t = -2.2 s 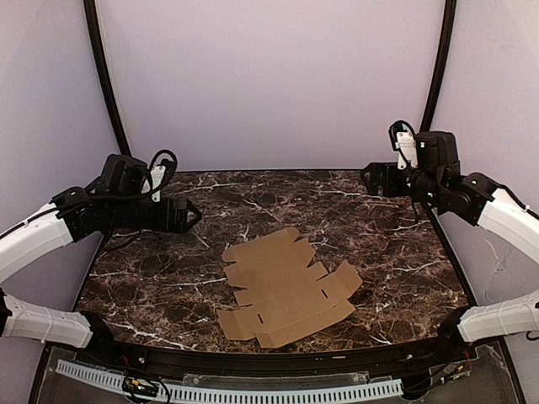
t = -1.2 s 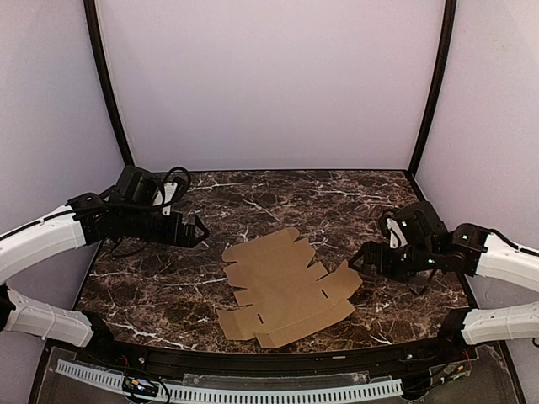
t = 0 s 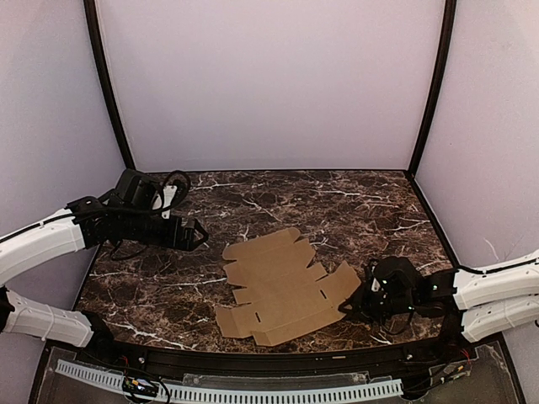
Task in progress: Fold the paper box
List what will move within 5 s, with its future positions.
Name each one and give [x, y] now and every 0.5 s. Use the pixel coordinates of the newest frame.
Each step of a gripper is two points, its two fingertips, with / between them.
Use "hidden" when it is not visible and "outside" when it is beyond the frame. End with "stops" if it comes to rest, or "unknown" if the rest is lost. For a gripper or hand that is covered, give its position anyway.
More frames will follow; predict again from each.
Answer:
brown cardboard box blank: [285, 287] [273, 275] [262, 263] [255, 259] [251, 265] [246, 271] [242, 275] [240, 276] [245, 270] [252, 253] [257, 266]
robot's left gripper: [179, 234]/[208, 238] [175, 224]/[204, 229] [176, 183]/[203, 194] [215, 181]/[229, 196] [236, 180]/[242, 203] [256, 180]/[254, 204] [268, 195]/[266, 215] [268, 205]/[267, 211] [265, 206]/[265, 207] [256, 182]/[256, 182] [225, 195]/[225, 195]
robot's right gripper: [340, 307]/[343, 309] [335, 281]/[336, 281] [315, 242]/[315, 242] [314, 231]/[314, 231] [305, 234]/[305, 234] [300, 235]/[301, 235] [298, 234]/[298, 234] [295, 236]/[295, 236] [296, 235]/[305, 231] [310, 218]/[327, 207] [307, 200]/[326, 183]

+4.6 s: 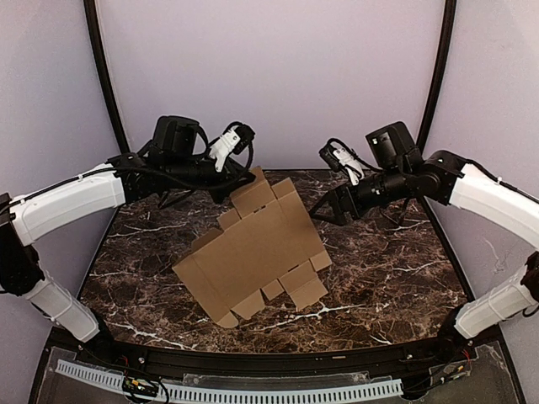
brown cardboard box blank: [254, 250] [257, 268] [248, 288] [245, 292] [246, 293] [248, 292] [254, 286] [260, 280] [255, 281] [257, 284] [264, 295]
robot's left gripper: [253, 178]/[254, 178] [223, 201]/[223, 201] [212, 222]/[213, 222] [205, 228]/[205, 228] [204, 229]/[204, 229] [203, 229]/[203, 229] [187, 226]/[200, 228] [195, 215]/[208, 216] [224, 235]/[234, 235] [224, 226]/[234, 227] [229, 226]/[233, 227]
robot's right gripper: [311, 215]/[328, 203] [306, 203]/[324, 186] [286, 232]/[295, 213] [276, 244]/[280, 230] [272, 245]/[273, 236] [271, 243]/[271, 242] [276, 238]/[276, 238] [280, 233]/[280, 233] [277, 234]/[278, 234] [284, 243]/[284, 243] [283, 247]/[283, 247]

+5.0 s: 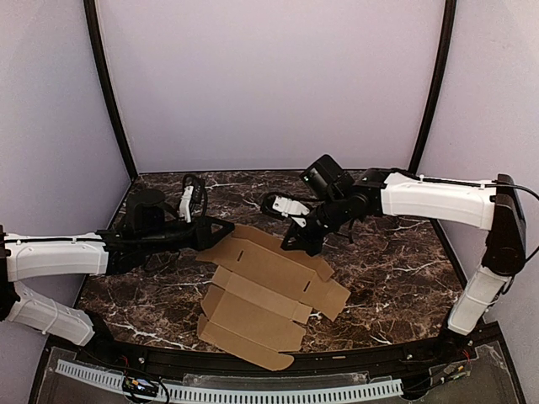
brown cardboard box blank: [264, 295] [262, 295] [263, 297] [262, 296] [256, 293] [252, 291] [252, 291] [257, 284] stops
robot's left gripper: [229, 226]/[233, 227] [235, 229]/[235, 229] [228, 220]/[228, 220] [231, 227]/[231, 227] [236, 228]/[236, 228] [240, 236]/[240, 236] [239, 236]/[240, 236] [224, 241]/[226, 241] [206, 248]/[209, 248] [209, 252]/[211, 253] [219, 255]/[221, 255]
robot's right gripper: [283, 247]/[283, 247] [279, 248]/[279, 248] [280, 248]/[280, 248] [276, 250]/[276, 250] [274, 244]/[274, 244] [269, 243]/[269, 243] [273, 245]/[273, 245] [280, 238]/[280, 238] stops

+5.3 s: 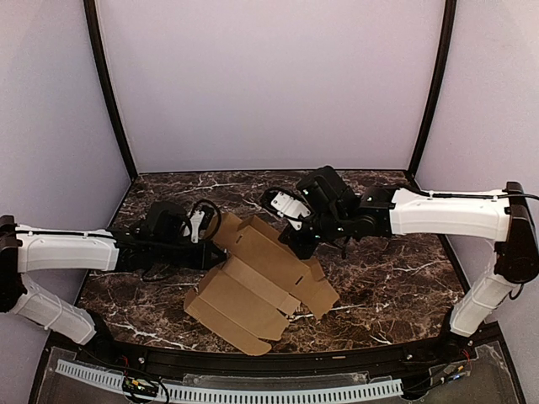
brown cardboard box blank: [254, 282] [255, 286] [255, 290] [258, 289] [261, 287] [263, 289] [264, 294] [270, 300] [275, 297] [278, 293] [282, 291]
robot's left gripper: [224, 257]/[226, 258] [228, 262]/[230, 262] [224, 260]/[226, 260] [211, 262]/[213, 262] [217, 284]/[219, 284] [211, 288]/[213, 288] [213, 296]/[215, 296] [211, 288]/[213, 288] [195, 282]/[198, 282] [191, 274]/[195, 274] [211, 273]/[213, 273]
robot's right gripper: [280, 240]/[280, 239] [280, 241]/[280, 241] [280, 246]/[280, 246] [285, 243]/[285, 243] [285, 243]/[285, 243] [282, 248]/[282, 248] [282, 253]/[282, 253] [273, 258]/[273, 258] [276, 254]/[276, 253] stops

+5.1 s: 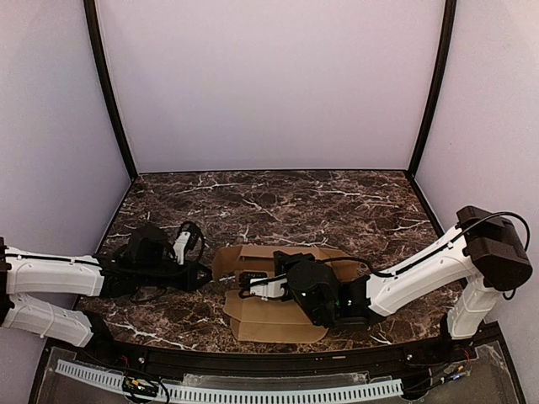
brown cardboard box blank: [282, 291] [285, 294] [286, 308] [285, 311] [283, 310] [282, 310] [282, 314] [280, 318] [280, 319] [279, 322] [276, 323]
robot's left gripper: [214, 275]/[216, 276] [225, 278]/[226, 278] [229, 281]/[230, 281] [229, 288]/[229, 288] [228, 298]/[229, 299] [227, 294]/[231, 298] [232, 291]/[237, 297] [238, 294]/[244, 300] [243, 296]/[250, 303] [248, 293]/[254, 298] [251, 290]/[252, 291]
robot's right gripper: [276, 254]/[276, 254] [275, 260]/[275, 260] [275, 274]/[275, 273] [276, 275]/[276, 275] [271, 275]/[271, 275] [271, 276]/[271, 276] [272, 280]/[272, 279] [273, 287]/[273, 286] [276, 290]/[276, 290] [279, 293]/[279, 293] [268, 313]/[273, 297]

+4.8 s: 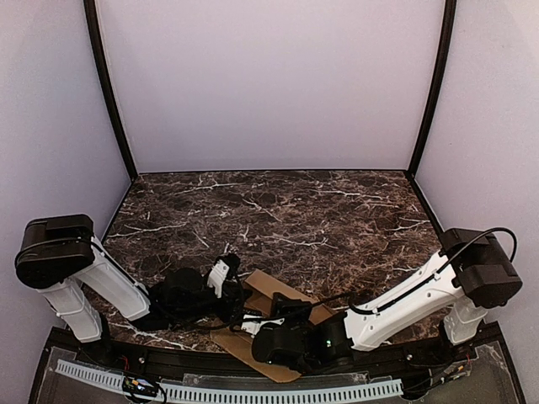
brown cardboard box blank: [276, 324] [275, 323] [276, 320] [276, 316] [275, 317] [275, 318] [276, 319] [276, 319] [275, 319] [275, 317] [275, 311]
robot's left gripper: [250, 291]/[252, 293] [255, 287]/[256, 288] [260, 279]/[260, 280] [253, 276]/[254, 277] [254, 278]/[255, 278] [256, 280]/[256, 280] [257, 279]/[258, 281] [258, 277]/[264, 283] [263, 277]/[264, 277] [260, 274]/[261, 274] [254, 271]/[255, 271]
robot's right gripper: [275, 299]/[276, 295] [260, 320]/[270, 293] [248, 325]/[267, 287] [279, 290]/[302, 259] [275, 251]/[275, 251] [263, 256]/[263, 256] [258, 262]/[258, 262] [255, 266]/[256, 266] [256, 265]/[257, 265] [265, 264]/[266, 264] [263, 272]/[263, 272]

